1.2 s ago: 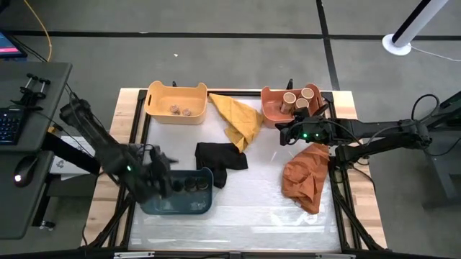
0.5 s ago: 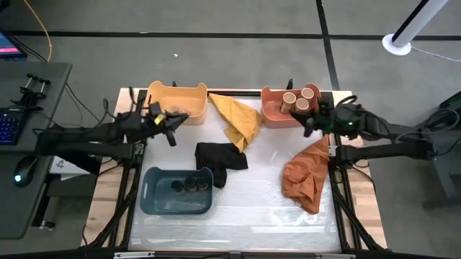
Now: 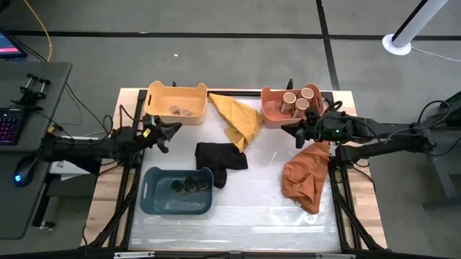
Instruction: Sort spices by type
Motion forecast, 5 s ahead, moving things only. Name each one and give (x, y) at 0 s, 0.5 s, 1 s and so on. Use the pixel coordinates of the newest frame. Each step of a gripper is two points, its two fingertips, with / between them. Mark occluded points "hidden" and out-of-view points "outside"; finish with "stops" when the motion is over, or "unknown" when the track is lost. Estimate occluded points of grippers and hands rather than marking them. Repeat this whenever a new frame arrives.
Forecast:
robot's left gripper: (182, 124)/(182, 124) (179, 126)/(179, 126) (180, 127)/(180, 127) (180, 127)/(180, 127) (177, 125)/(177, 125) (177, 127)/(177, 127) (178, 130)/(178, 130) (182, 149)/(182, 149) stops
robot's right gripper: (281, 126)/(281, 126) (289, 135)/(289, 135) (287, 135)/(287, 135) (283, 147)/(283, 147) (287, 147)/(287, 147) stops

